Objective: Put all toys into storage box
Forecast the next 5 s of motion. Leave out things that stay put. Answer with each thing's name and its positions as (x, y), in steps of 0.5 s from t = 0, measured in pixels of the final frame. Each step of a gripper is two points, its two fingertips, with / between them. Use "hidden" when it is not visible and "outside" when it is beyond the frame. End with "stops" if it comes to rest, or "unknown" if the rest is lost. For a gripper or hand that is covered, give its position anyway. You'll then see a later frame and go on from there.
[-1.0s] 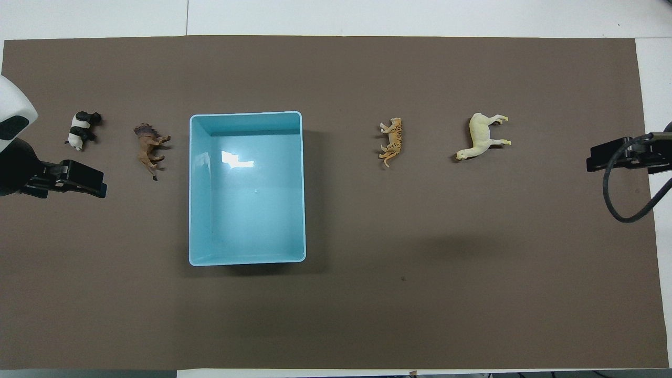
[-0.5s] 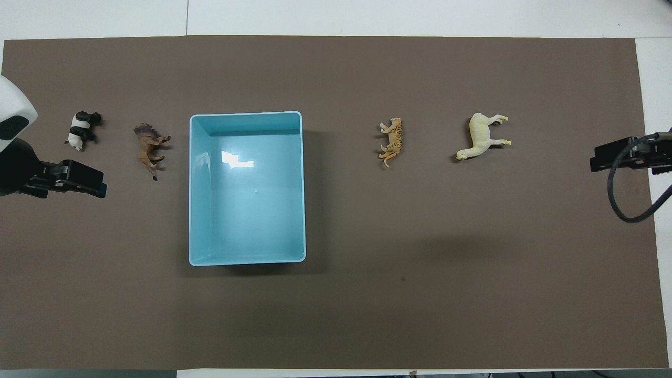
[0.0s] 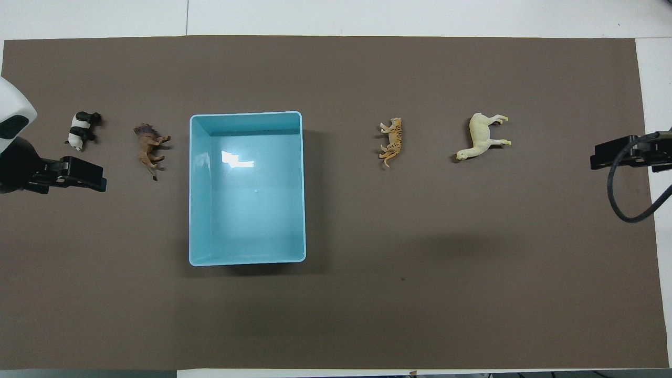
brown toy lion: (150, 147) (150, 147) (150, 147) (150, 147) (150, 147) (147, 145) (156, 141) (210, 141) (253, 169) (262, 175) hidden
cream toy llama: (482, 135) (482, 135) (482, 135) (482, 135) (482, 135) (483, 127) (487, 113) (480, 117) (422, 136) (316, 186) hidden
robot's left gripper: (103, 174)/(50, 177) (117, 136)/(73, 142) (143, 105)/(107, 117) (150, 110)/(117, 123) (153, 121)/(129, 131) (150, 127)/(134, 133) (136, 106)/(120, 115) (222, 125)/(204, 136) (195, 125)/(158, 144) (99, 113)/(56, 115) (102, 112)/(61, 108)
robot's right gripper: (642, 160)/(585, 159) (577, 133)/(530, 129) (520, 128)/(481, 124) (502, 129)/(467, 126) (491, 131)/(465, 129) (481, 121)/(463, 120) (497, 102)/(477, 102) (497, 107)/(474, 107) (450, 122)/(426, 121) (307, 181)/(282, 180) (261, 195)/(241, 195)

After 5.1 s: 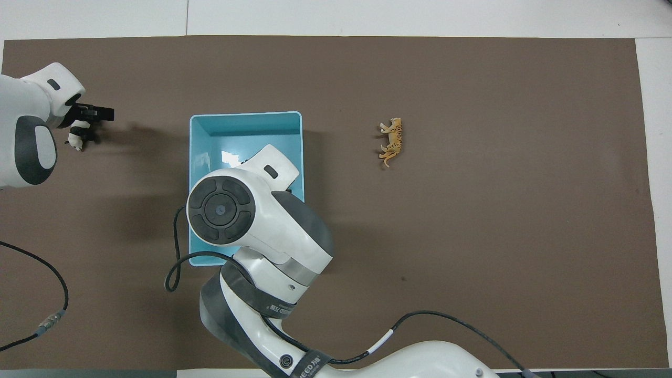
black and white toy panda: (83, 129) (83, 129) (84, 130) (121, 131) (199, 137) (227, 165) (224, 169) stops
orange toy tiger: (393, 141) (393, 141) (393, 141) hidden (393, 141) (393, 141) (379, 139) (336, 126) hidden hidden (246, 176)
robot's left gripper: (101, 111)/(61, 107) (103, 121)/(65, 118) (100, 121)/(76, 119) (116, 105)/(98, 107) (215, 129)/(196, 135) (225, 140)/(184, 153) (140, 153)/(91, 165) (127, 186)/(73, 193) (127, 178)/(74, 184) (132, 176)/(80, 181) (131, 173)/(79, 178)
robot's right gripper: (262, 195)/(240, 195) (294, 179)/(250, 171) (404, 112)/(362, 106) (412, 130)/(375, 126) (416, 133)/(380, 131) (410, 135)/(377, 132) (393, 138)/(381, 137) (323, 130)/(308, 128) (257, 172)/(234, 171) (314, 132)/(267, 123) (525, 62)/(472, 67)

